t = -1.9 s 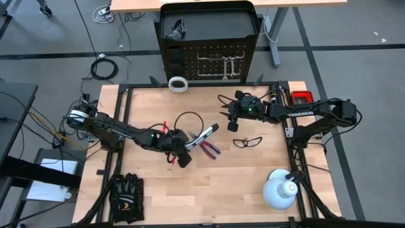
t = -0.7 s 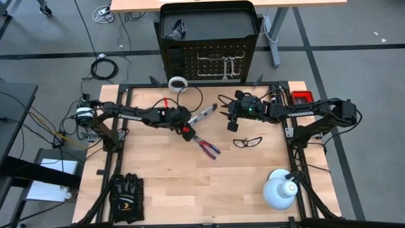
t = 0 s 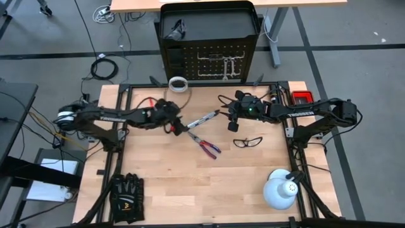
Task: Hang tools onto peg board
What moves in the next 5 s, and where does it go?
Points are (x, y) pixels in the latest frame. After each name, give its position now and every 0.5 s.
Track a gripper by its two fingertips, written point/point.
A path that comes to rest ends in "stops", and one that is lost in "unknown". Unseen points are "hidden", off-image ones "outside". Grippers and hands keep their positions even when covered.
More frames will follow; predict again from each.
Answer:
robot's left gripper: (179, 111)/(183, 116) (173, 103)/(176, 107) (174, 96)/(176, 100) (166, 92)/(170, 95) (168, 88)/(171, 90) (167, 84)/(172, 87) (167, 84)/(174, 88) (167, 83)/(174, 86) (170, 83)/(173, 85) (172, 84)/(173, 84) (173, 83)/(174, 83)

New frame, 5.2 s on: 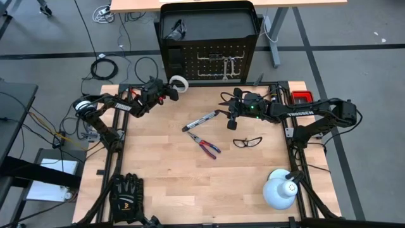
white tape roll: (178, 84) (176, 86) (174, 95) (177, 114) (174, 131) (171, 148) (166, 150) (163, 151) stops
robot's left gripper: (173, 83)/(174, 83) (172, 83)/(173, 83) (166, 88)/(167, 88) (173, 110)/(173, 111) (168, 128)/(169, 129) (167, 140)/(168, 142) (173, 124)/(177, 130) (178, 74)/(183, 80) (182, 42)/(187, 46) (177, 24)/(182, 28) (174, 25)/(179, 30)

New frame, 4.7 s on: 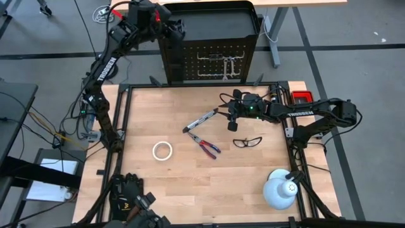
clear safety glasses: (177, 30) (177, 30) (178, 28) (179, 24) (193, 30) (205, 50) (207, 84) (196, 107) (185, 126) (173, 130) (173, 132)
robot's left gripper: (175, 22)/(180, 27) (174, 27)/(179, 31) (173, 29)/(179, 34) (179, 34)/(179, 34) (185, 29)/(185, 29) (202, 58)/(202, 58) (196, 110)/(196, 110) (186, 133)/(186, 133) (180, 133)/(180, 133) (176, 137)/(177, 137) (176, 125)/(179, 131)
robot's right gripper: (218, 112)/(219, 106) (218, 112)/(219, 106) (218, 112)/(219, 106) (218, 112)/(219, 106) (218, 112)/(219, 106) (228, 107)/(229, 101) (234, 105)/(235, 100) (234, 106)/(235, 100) (233, 106)/(235, 101) (231, 104)/(233, 99) (228, 104)/(230, 99)

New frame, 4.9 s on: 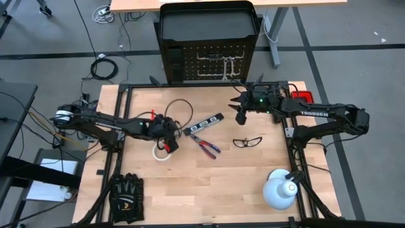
robot's left gripper: (175, 131)/(178, 137) (179, 106)/(183, 112) (168, 103)/(172, 107) stops
robot's right gripper: (229, 105)/(231, 100) (221, 94)/(224, 89) (216, 86)/(221, 83) (215, 75)/(222, 71) (216, 70)/(227, 67) (220, 68)/(230, 66) (220, 65)/(229, 63) (221, 64)/(229, 62) (221, 64)/(229, 62) (223, 64)/(228, 62) (225, 64)/(226, 64)

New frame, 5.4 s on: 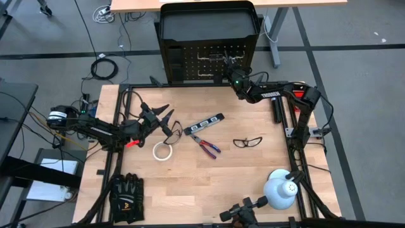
robot's right gripper: (225, 64)/(226, 64) (224, 65)/(226, 64) (224, 66)/(226, 65) (223, 69)/(226, 68) (222, 71)/(228, 69) (221, 81)/(228, 77) (220, 80)/(229, 74) (218, 67)/(228, 64) (212, 73)/(222, 69) (211, 69)/(218, 59) (221, 69)/(226, 60)

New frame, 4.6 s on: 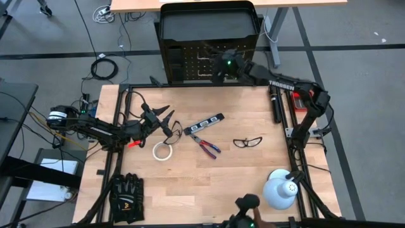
robot's right gripper: (213, 67)/(219, 57) (222, 68)/(226, 59) (223, 68)/(227, 59) (221, 68)/(225, 60) (222, 74)/(227, 66) (222, 79)/(228, 73) (216, 81)/(224, 78) (212, 75)/(221, 72) stops

